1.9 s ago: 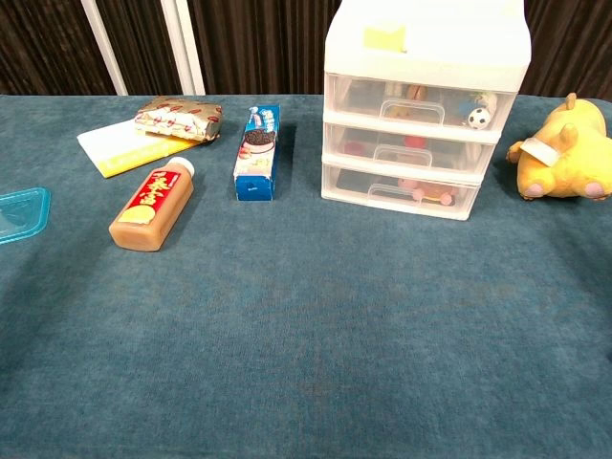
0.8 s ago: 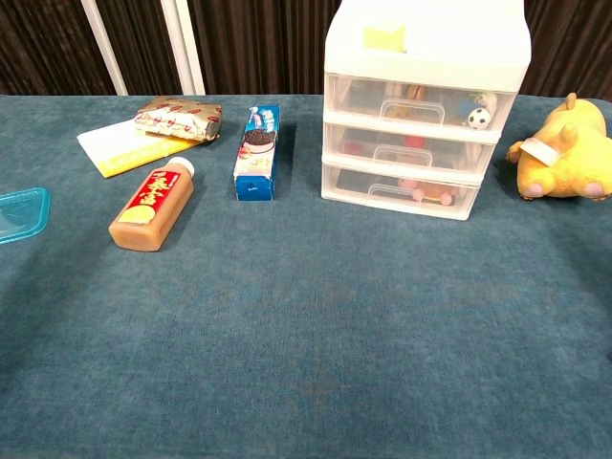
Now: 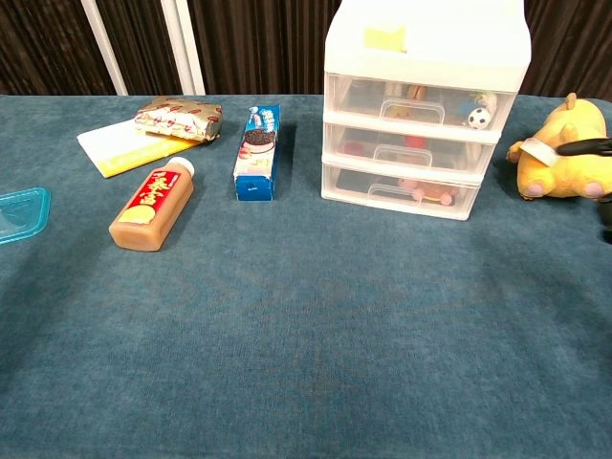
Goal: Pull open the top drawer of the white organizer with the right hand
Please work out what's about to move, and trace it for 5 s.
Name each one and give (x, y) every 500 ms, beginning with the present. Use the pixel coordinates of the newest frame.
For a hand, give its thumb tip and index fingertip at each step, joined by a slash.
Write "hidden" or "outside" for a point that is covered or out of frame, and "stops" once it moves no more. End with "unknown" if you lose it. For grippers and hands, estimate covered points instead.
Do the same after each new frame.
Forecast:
black and silver robot hand: (599, 208)/(557, 150) (481, 199)/(460, 132) (427, 170)/(425, 113) (390, 167)/(394, 117) (389, 161)/(394, 115) (382, 155)/(384, 113) (383, 153)/(381, 113) (382, 154)/(378, 115) (380, 155)/(374, 116) (381, 158)/(372, 119) (382, 164)/(370, 123)

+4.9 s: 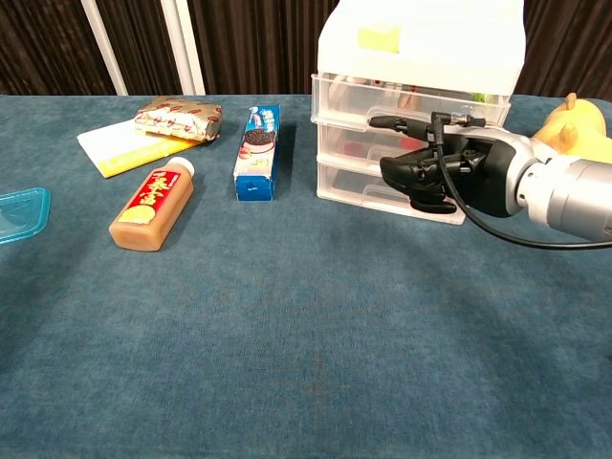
clear plastic drawer: (410, 111) (410, 114) (411, 116) (411, 117) (411, 117) (411, 117) (411, 117) (411, 117) (411, 117) (409, 120) (408, 124)
gold bell with red string: (408, 99) (408, 102) (409, 104) (409, 105) (409, 105) (409, 105) (409, 105) (409, 105) (409, 105) (407, 110) (405, 116)
black and silver robot hand: (382, 163)/(370, 122) (385, 169)/(371, 126) (390, 173)/(373, 131) (398, 176)/(380, 134) (416, 181)/(394, 135) (453, 165)/(417, 118) (480, 120)/(433, 87) (460, 116)/(416, 92) (443, 121)/(401, 103) (437, 122)/(393, 115) (440, 122)/(392, 122)

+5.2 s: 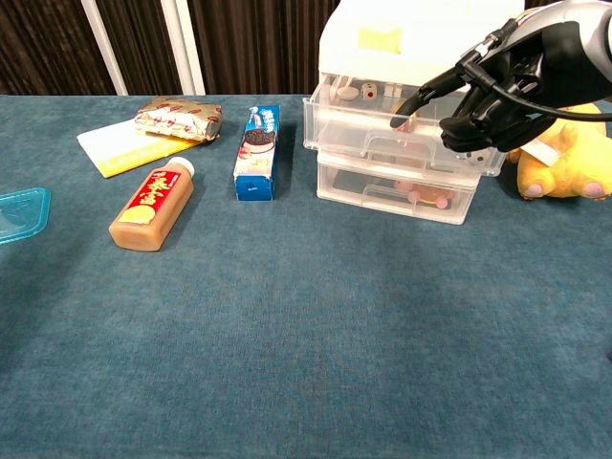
clear plastic drawer: (408, 125) (408, 130) (407, 133) (407, 136) stops
gold bell with red string: (404, 119) (405, 125) (404, 129) (405, 133) stops
black and silver robot hand: (442, 123)/(393, 124) (441, 133)/(390, 134) (441, 140)/(389, 142) (442, 143)/(389, 145) (441, 143)/(390, 140) (444, 141)/(398, 119) (476, 113)/(410, 57) (477, 106)/(395, 28) (461, 116)/(374, 37) (451, 138)/(362, 70) (444, 149)/(359, 87)

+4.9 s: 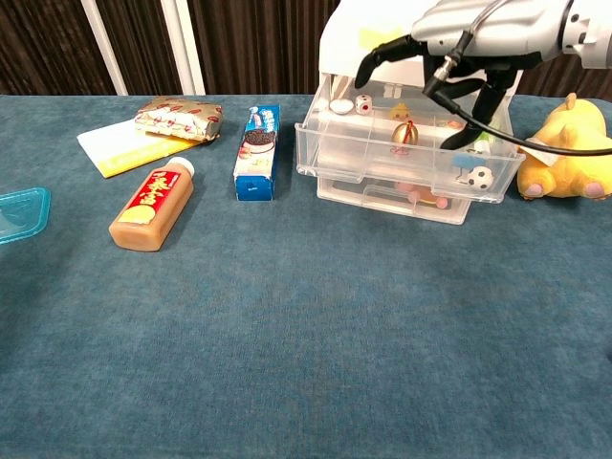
black and silver robot hand: (443, 147)/(359, 85) (447, 155)/(362, 97) (448, 160)/(366, 107) (452, 159)/(377, 115) (453, 155)/(388, 119) (440, 148)/(385, 118) (427, 145)/(381, 119) (426, 145)/(384, 121) (426, 145)/(385, 121) (425, 151)/(383, 126) (423, 153)/(383, 131)

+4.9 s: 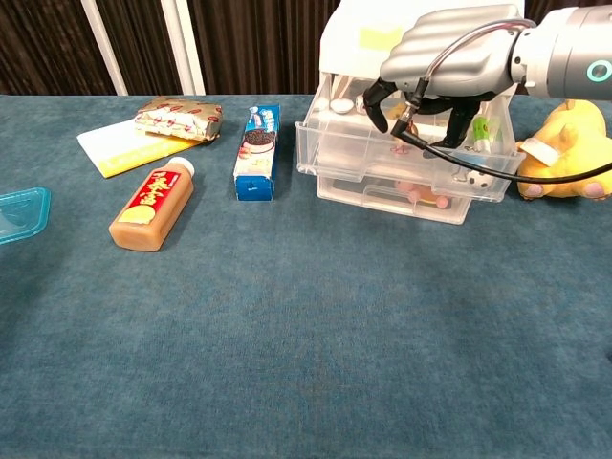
gold bell with red string: (405, 133) (406, 130) (406, 129) (408, 128) (411, 130) (414, 134) (421, 118) (481, 71) (575, 50) (591, 152) (548, 217)
black and silver robot hand: (425, 154)/(383, 131) (419, 149)/(382, 130) (414, 143)/(393, 131) (413, 141)/(396, 128) (415, 141)/(399, 129) (419, 144)/(402, 132) (425, 131)/(409, 117) (488, 86)/(468, 67) (583, 64)/(561, 39) (597, 163)/(577, 140) (557, 227)/(534, 209)

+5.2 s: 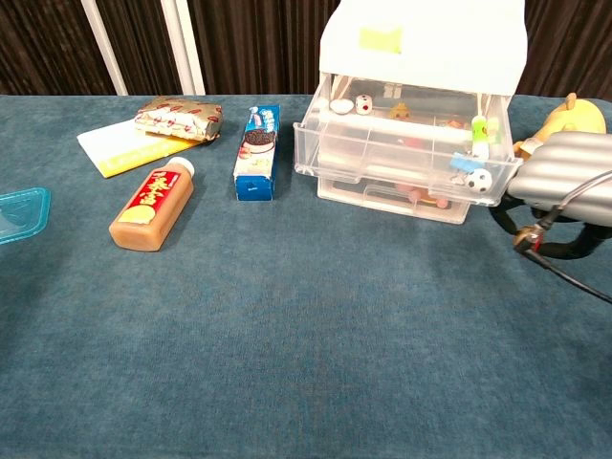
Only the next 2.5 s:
clear plastic drawer: (406, 140) (388, 142) stops
gold bell with red string: (528, 239) (498, 253) (506, 266) (508, 272) stops
black and silver robot hand: (537, 249)/(514, 232) (508, 261)/(486, 249) (517, 273)/(495, 260) (523, 279)/(482, 254) (547, 266)/(481, 225) (610, 201)/(600, 163)

